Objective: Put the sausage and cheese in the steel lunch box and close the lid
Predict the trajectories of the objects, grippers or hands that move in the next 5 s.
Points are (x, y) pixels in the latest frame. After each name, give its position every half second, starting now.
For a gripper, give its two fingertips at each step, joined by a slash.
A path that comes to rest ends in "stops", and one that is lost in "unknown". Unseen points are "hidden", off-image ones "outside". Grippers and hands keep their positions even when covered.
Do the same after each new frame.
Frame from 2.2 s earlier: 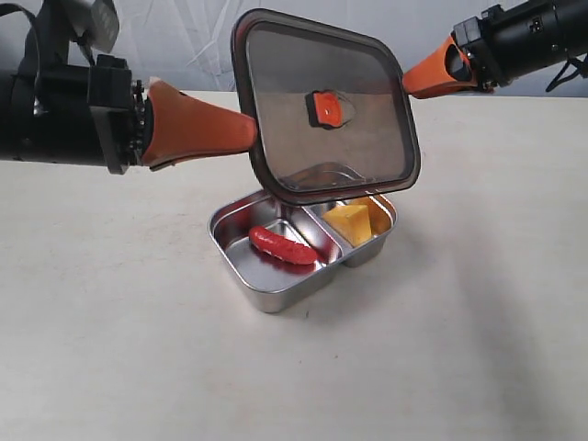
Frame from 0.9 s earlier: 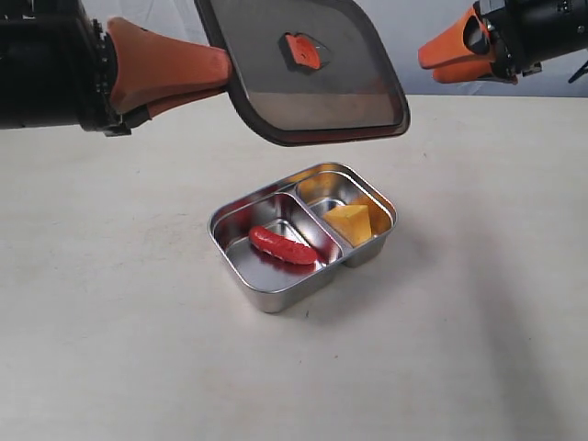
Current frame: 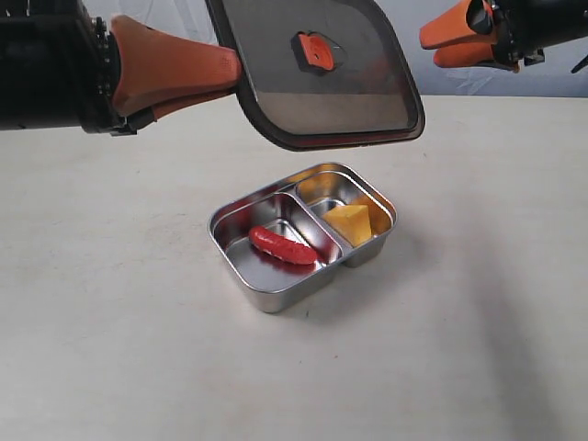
dark translucent lid with orange valve: (314, 57) (315, 49) (315, 36) (323, 34) (328, 37) (326, 45) (323, 57) (303, 69) (265, 83) (240, 87) (255, 68)
robot's left gripper: (249, 72)/(250, 69) (247, 68)/(248, 65) (242, 53)/(243, 50) (254, 60)/(255, 57) (254, 60)/(255, 57) (258, 71)/(259, 68) (260, 74)/(260, 71) (259, 68)/(260, 65) (260, 68)/(260, 66) (257, 102)/(257, 101) (280, 120)/(280, 119)
robot's right gripper: (416, 36)/(434, 57) (426, 34)/(450, 51) (469, 70)/(478, 102) (417, 79)/(425, 106) (449, 87)/(458, 113) (434, 78)/(445, 101) (411, 93)/(423, 115) (370, 109)/(384, 130) (380, 110)/(384, 116) (398, 90)/(398, 90) (402, 111)/(403, 112)

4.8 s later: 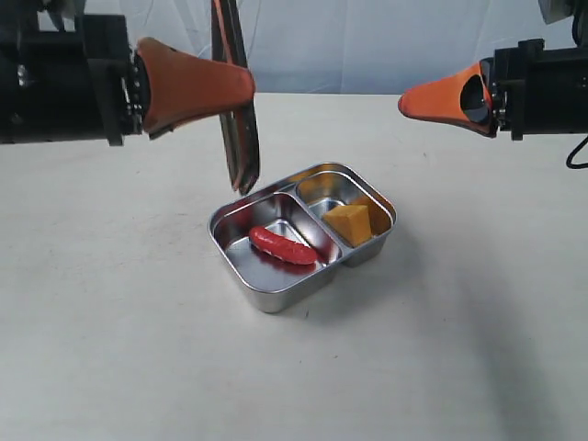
dark translucent lid with orange valve: (235, 81) (285, 48) (285, 50) (290, 34) (288, 38) (276, 43) (282, 28) (326, 7) (347, 61) (343, 152) (300, 235)
robot's left gripper: (262, 88)/(262, 87) (309, 38)/(309, 37) (307, 33)/(307, 32) (313, 5)/(314, 4) outside outside outside outside (294, 102)/(294, 102) (81, 103)/(81, 103) outside
robot's right gripper: (400, 103)/(400, 104) (389, 146)/(389, 146) (354, 194)/(354, 194) (308, 224)/(350, 191) (268, 123)/(317, 90) (289, 107)/(300, 100) (298, 84)/(304, 81) (354, 52)/(360, 48) (414, 135)/(419, 130) (422, 197)/(426, 192) (374, 266)/(375, 261)

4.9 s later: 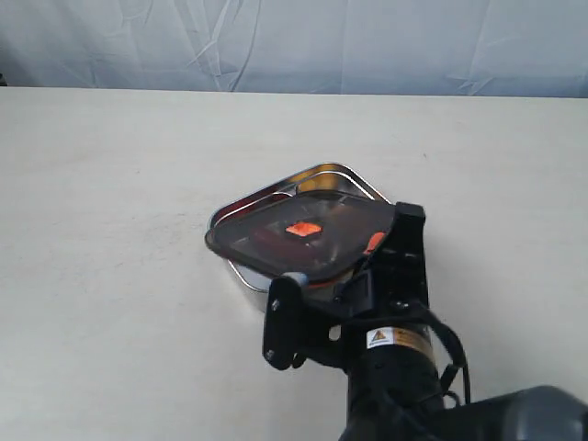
dark translucent lid with orange valve: (303, 235) (290, 236) (290, 235) (287, 239) (288, 237) (269, 220) (258, 192) (279, 194) (288, 203) (288, 205) (290, 211)
steel lunch box: (301, 235) (301, 235) (301, 235) (301, 235) (301, 235) (301, 235) (301, 235) (300, 226) (299, 220) stops
red sausage: (282, 246) (282, 246) (282, 246) (282, 246) (282, 246) (282, 246) (282, 246) (283, 238) (283, 232) stops
yellow cheese wedge: (349, 222) (349, 222) (349, 222) (349, 222) (349, 222) hidden hidden (342, 204) stops
robot's right gripper: (381, 254)/(382, 249) (351, 263)/(352, 258) (350, 260)/(351, 255) (341, 277)/(342, 272) (352, 266)/(353, 261) (344, 254)/(345, 249) (331, 213)/(333, 208) (360, 221)/(360, 216) (349, 223)/(349, 218) (349, 236)/(350, 231) (352, 237)/(353, 228)

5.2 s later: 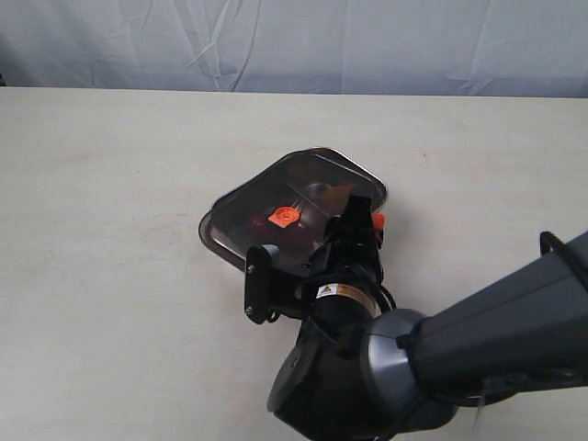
dark translucent lid with orange valve: (291, 217) (291, 217) (291, 217) (290, 217) (290, 217) (290, 217) (281, 221) (264, 227) stops
steel lunch box: (298, 219) (298, 219) (298, 219) (298, 219) (298, 219) (298, 219) (290, 223) (277, 230) stops
red sausage: (282, 231) (282, 231) (282, 231) (282, 231) (282, 231) (282, 231) (273, 233) (258, 236) stops
yellow cheese wedge: (339, 200) (339, 200) hidden (339, 200) (339, 200) (339, 200) (336, 208) (330, 222) stops
robot's left gripper: outside outside (12, 210)/(13, 210) (81, 214)/(81, 214) (134, 267)/(134, 267) (148, 251)/(149, 250) (152, 248)/(152, 248) (150, 244)/(151, 244) (151, 244)/(151, 243) (159, 208)/(159, 208) (153, 216)/(153, 216)
robot's right gripper: (352, 254)/(358, 216) (331, 279)/(346, 231) (375, 237)/(413, 195) (477, 134)/(478, 133) (425, 166)/(425, 166) (387, 187)/(387, 187) (370, 208)/(371, 208) (367, 243)/(367, 243) (380, 227)/(380, 227) (394, 210)/(395, 210) (396, 206)/(396, 206)

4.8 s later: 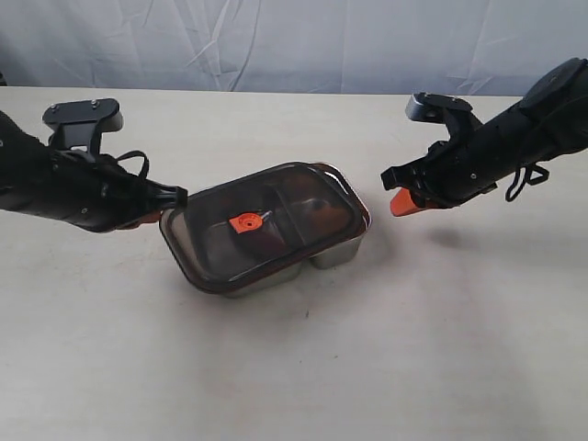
dark translucent lid with orange valve: (263, 226) (273, 228) (278, 233) (278, 233) (279, 226) (280, 217) (282, 208) (277, 212) (278, 212) (280, 222) (279, 231)
robot's left gripper: (159, 214)/(160, 214) (172, 238)/(172, 238) (182, 227)/(182, 227) (183, 223)/(183, 223) (183, 224)/(183, 224) (194, 204)/(194, 204) (187, 204)/(187, 204) (183, 201)/(184, 201) (181, 199)/(181, 199) (169, 189)/(197, 200) (159, 188)/(189, 200)
robot's right gripper: (395, 209)/(395, 209) (396, 203)/(396, 203) (394, 207)/(394, 207) (366, 199)/(366, 199) (366, 195)/(366, 195) (372, 175)/(372, 176) (361, 160)/(361, 160) (358, 174)/(358, 174) (355, 167)/(356, 167) (352, 172)/(352, 172) (349, 172)/(349, 172)

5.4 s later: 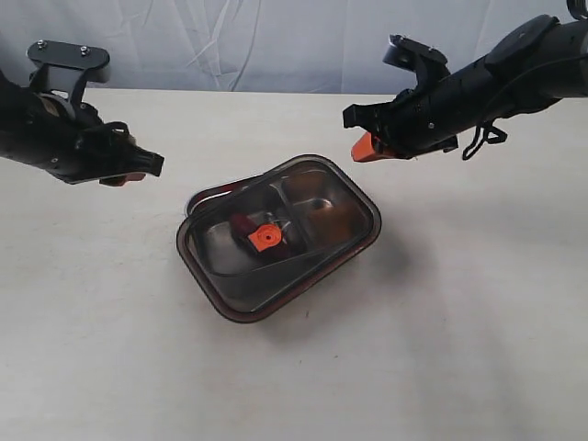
dark translucent lid with orange valve: (277, 238) (277, 238) (277, 238) (277, 237) (276, 231) (272, 221) stops
robot's left gripper: (118, 165)/(151, 172) (95, 161)/(115, 165) (76, 132)/(98, 136) (76, 132)/(98, 135) (76, 132)/(98, 135) (76, 132)/(98, 135) (76, 134)/(98, 138) (75, 168)/(97, 172) (81, 209)/(102, 209) (95, 240)/(115, 239) (95, 234)/(115, 232)
robot's right gripper: (355, 156)/(355, 156) (342, 270)/(342, 270) (254, 368)/(254, 368) (247, 351)/(247, 351) (247, 332)/(247, 332) (219, 299)/(219, 299) (230, 313)/(230, 313) (255, 339)/(255, 339) (430, 221)/(430, 221) (395, 199)/(395, 199) (374, 213)/(374, 213)

